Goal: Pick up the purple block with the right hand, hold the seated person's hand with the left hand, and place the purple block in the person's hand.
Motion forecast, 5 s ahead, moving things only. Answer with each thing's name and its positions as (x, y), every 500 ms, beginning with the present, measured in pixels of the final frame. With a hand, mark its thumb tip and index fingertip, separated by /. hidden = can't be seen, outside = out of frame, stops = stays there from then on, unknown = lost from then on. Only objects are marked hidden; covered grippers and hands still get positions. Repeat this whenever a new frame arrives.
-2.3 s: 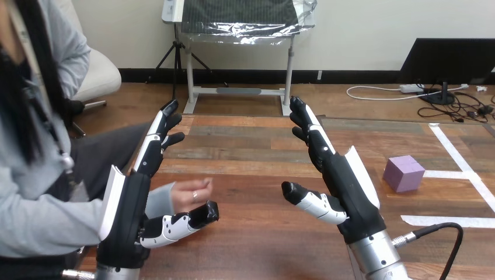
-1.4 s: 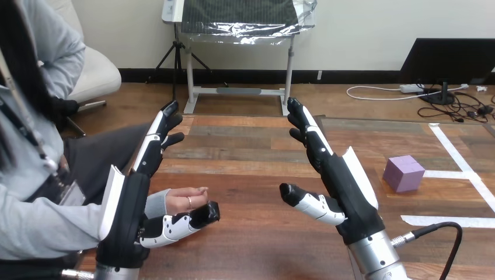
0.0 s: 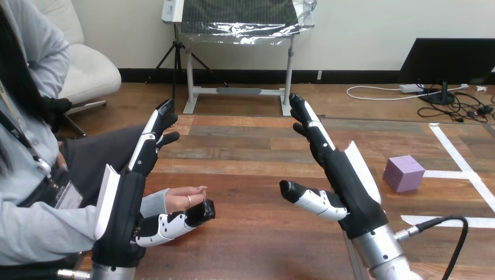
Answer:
left robot hand: (210, 209)/(170, 102) (209, 208)/(172, 103) (207, 208)/(174, 104) (205, 208)/(173, 105) (205, 208)/(173, 105) (204, 208)/(173, 105) (204, 208)/(172, 104) (205, 208)/(172, 104) (205, 208)/(171, 104) (204, 207)/(168, 102) (200, 207)/(164, 99)
right robot hand: (284, 187)/(292, 97) (290, 182)/(293, 94) (296, 174)/(296, 88) (305, 155)/(311, 72) (322, 149)/(335, 69) (339, 144)/(360, 66) (354, 139)/(381, 65) (362, 140)/(393, 70) (369, 142)/(404, 76) (377, 149)/(410, 93) (384, 153)/(418, 101)

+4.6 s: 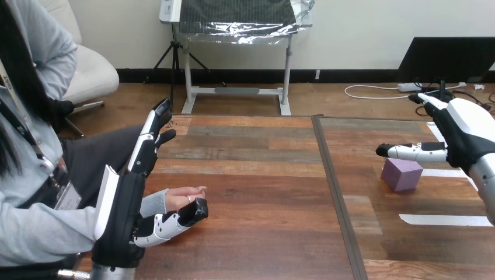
left robot hand: (203, 207)/(167, 101) (200, 207)/(163, 99) (198, 207)/(162, 98) (200, 210)/(165, 101) (200, 210)/(164, 101) (200, 211)/(162, 101) (199, 212)/(162, 101) (198, 215)/(161, 104) (196, 219)/(161, 107) stops
right robot hand: (379, 150)/(411, 97) (385, 153)/(419, 102) (387, 159)/(422, 111) (387, 161)/(421, 115) (383, 169)/(417, 123) (379, 176)/(412, 131) (375, 184)/(408, 138) (371, 189)/(403, 144) (367, 194)/(398, 150) (377, 196)/(400, 151) (380, 196)/(399, 154)

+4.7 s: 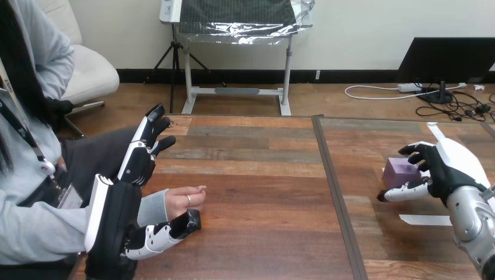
purple block: (401, 175) (398, 176) (395, 178) (391, 179) (388, 179) (384, 178) stops
left robot hand: (196, 219)/(161, 107) (197, 221)/(162, 107) (197, 223)/(163, 107) (197, 225)/(165, 107) (200, 225)/(169, 104) (200, 224)/(170, 107) (200, 222)/(170, 108) (203, 220)/(173, 107) stops
right robot hand: (381, 196)/(401, 152) (380, 195)/(398, 155) (379, 194)/(395, 158) (378, 193)/(392, 162) (373, 193)/(388, 159) (369, 190)/(385, 151) (365, 184)/(382, 142) (368, 178)/(385, 134) (373, 174)/(391, 130) (372, 174)/(393, 128) (369, 174)/(395, 127)

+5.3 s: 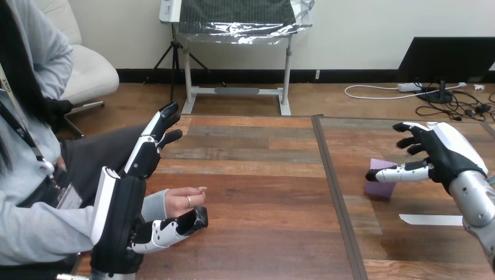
purple block: (381, 178) (381, 178) (381, 178) (381, 178) (381, 178) (378, 180) (374, 183) (369, 187) (365, 188) stops
left robot hand: (203, 217)/(176, 104) (203, 217)/(175, 104) (203, 217)/(173, 103) (202, 217)/(170, 103) (201, 219)/(169, 104) (201, 223)/(169, 108) (201, 224)/(171, 111) (202, 225)/(173, 112) (205, 227)/(176, 114) stops
right robot hand: (368, 176)/(395, 127) (371, 181)/(399, 130) (371, 189)/(398, 139) (368, 199)/(393, 150) (364, 208)/(386, 159) (368, 214)/(389, 163) (371, 215)/(388, 169) (372, 212)/(385, 175) (371, 205)/(383, 175) (370, 199)/(382, 172) (370, 200)/(383, 169)

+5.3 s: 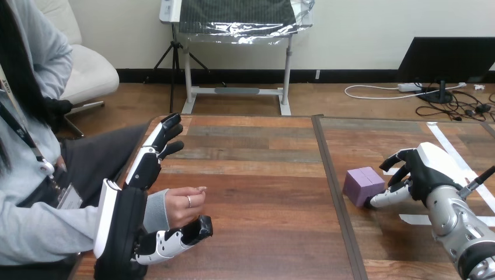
purple block: (364, 186) (363, 186) (360, 184) (355, 179) (353, 178) (353, 178) (352, 177) (351, 175) stops
right robot hand: (368, 203)/(382, 167) (360, 205)/(378, 165) (353, 206)/(375, 163) (349, 205)/(372, 163) (347, 204)/(370, 163) (343, 202)/(368, 162) (338, 201)/(365, 161) (335, 200)/(363, 159) (332, 199)/(360, 156) (328, 196)/(357, 151) (325, 192)/(355, 147)

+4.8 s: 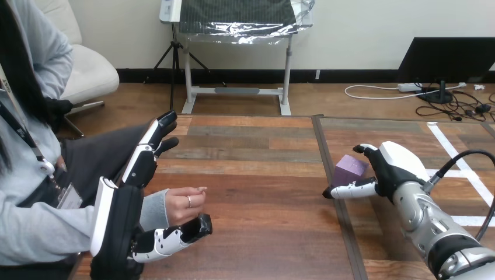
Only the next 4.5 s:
purple block: (350, 174) (350, 174) (350, 174) (349, 176) (346, 181) (347, 184) (352, 184) (351, 182) stops
left robot hand: (207, 224)/(174, 114) (203, 220)/(169, 112) (205, 221)/(172, 114) (207, 222)/(173, 115) (207, 223)/(174, 115) (208, 224)/(175, 116) (211, 227)/(177, 118) (213, 228)/(179, 120) (216, 229)/(182, 121) (217, 230)/(183, 122)
right robot hand: (326, 193)/(355, 149) (324, 190)/(355, 145) (325, 189)/(354, 144) (328, 191)/(353, 148) (335, 198)/(351, 157) (342, 202)/(353, 164) (349, 201)/(360, 166) (348, 195)/(359, 163) (347, 189)/(359, 160) (346, 184)/(359, 157)

